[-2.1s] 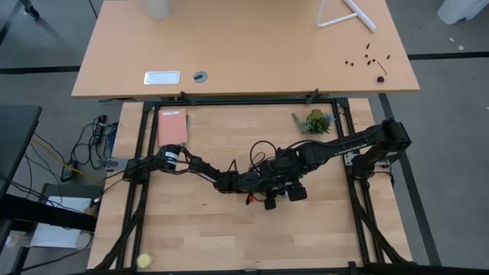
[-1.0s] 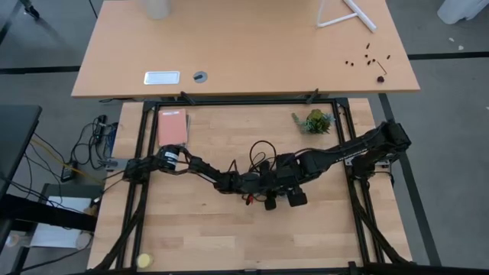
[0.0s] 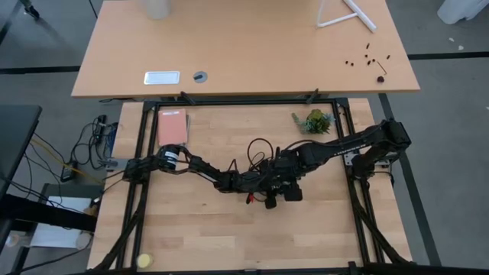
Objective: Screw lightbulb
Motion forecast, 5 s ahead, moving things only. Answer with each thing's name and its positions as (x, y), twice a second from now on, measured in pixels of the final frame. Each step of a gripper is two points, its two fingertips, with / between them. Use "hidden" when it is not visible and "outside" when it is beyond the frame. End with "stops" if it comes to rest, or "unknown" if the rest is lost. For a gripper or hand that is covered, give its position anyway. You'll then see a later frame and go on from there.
robot's right gripper: (284, 189)/(283, 175) (282, 186)/(286, 174) (281, 185)/(287, 172) (281, 180)/(285, 163) (297, 185)/(295, 166) (301, 188)/(293, 168) (299, 192)/(289, 175) (294, 188)/(286, 173) stops

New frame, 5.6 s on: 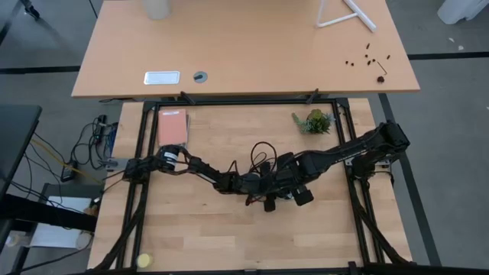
white light bulb: (289, 187) (289, 187) hidden hidden (289, 189) (289, 189) (290, 189) (316, 205) (333, 215) hidden (333, 216)
robot's left gripper: (287, 181)/(288, 191) (287, 181)/(288, 191) (286, 181)/(288, 190) (286, 180)/(288, 190) (286, 180)/(288, 190) (286, 180)/(288, 190) (286, 180)/(288, 190) (286, 181)/(288, 190) (284, 178)/(286, 189) (283, 175)/(286, 188) (275, 181)/(277, 195)
robot's right gripper: (291, 190)/(286, 177) (289, 191)/(285, 178) (287, 192)/(287, 178) (284, 190)/(291, 179) (282, 189)/(293, 182) (281, 190)/(293, 181) (282, 189)/(295, 175) (290, 188)/(300, 172) (302, 203)/(312, 185) (316, 214)/(325, 195) (311, 206)/(321, 187)

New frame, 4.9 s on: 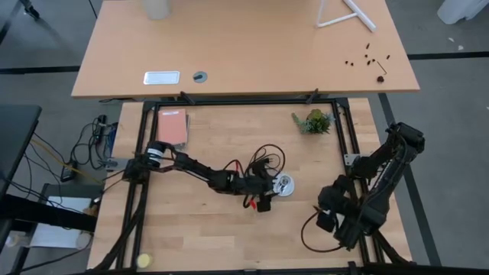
white light bulb: (333, 217) (330, 215) (330, 214) (330, 214) (326, 214) (320, 212) (314, 204) (310, 204) stops
robot's left gripper: (277, 179)/(280, 193) (271, 182)/(273, 197) (274, 195)/(278, 211) (274, 199)/(276, 216) (274, 201)/(276, 218) (273, 202)/(275, 219) (273, 200)/(275, 217) (273, 200)/(275, 217) (273, 200)/(275, 217) (272, 200)/(274, 217) (273, 195)/(276, 209)
robot's right gripper: (315, 207)/(324, 188) (313, 208)/(324, 191) (319, 214)/(331, 197) (324, 219)/(339, 207) (320, 219)/(335, 208) (311, 217)/(324, 205) (309, 212)/(323, 200) (302, 206)/(316, 193) (300, 204)/(312, 192) (302, 202)/(311, 193) (301, 209)/(309, 198)

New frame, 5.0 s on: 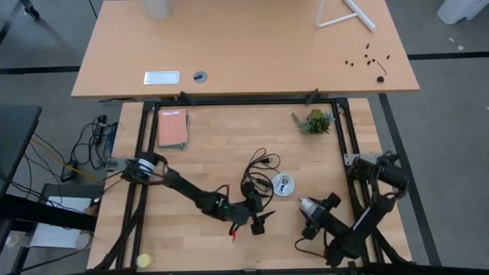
white light bulb: (310, 206) (306, 198) (287, 182) (286, 181) (285, 180) hidden hidden hidden hidden hidden hidden
robot's left gripper: (273, 195)/(276, 209) (278, 182)/(281, 196) (279, 177)/(283, 190) (282, 175)/(286, 188) (284, 174)/(286, 182) (285, 175)/(288, 185) (289, 172)/(292, 185) (292, 173)/(294, 183) stops
robot's right gripper: (301, 209)/(309, 198) (298, 203)/(303, 189) (295, 196)/(297, 182) (294, 195)/(295, 180) (290, 187)/(290, 173) (290, 182)/(290, 168) (287, 184)/(287, 170) (288, 181)/(287, 167) (289, 183)/(287, 169) stops

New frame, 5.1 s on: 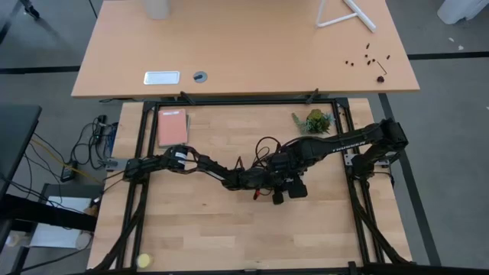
robot's right gripper: (289, 186)/(287, 173) (293, 186)/(289, 172) (295, 185)/(289, 172) (291, 186)/(287, 173) (286, 187)/(282, 174) (284, 184)/(282, 170) (284, 179)/(284, 166) (282, 178)/(283, 165) (284, 181)/(285, 167) (283, 178)/(285, 164) (282, 175)/(282, 160)

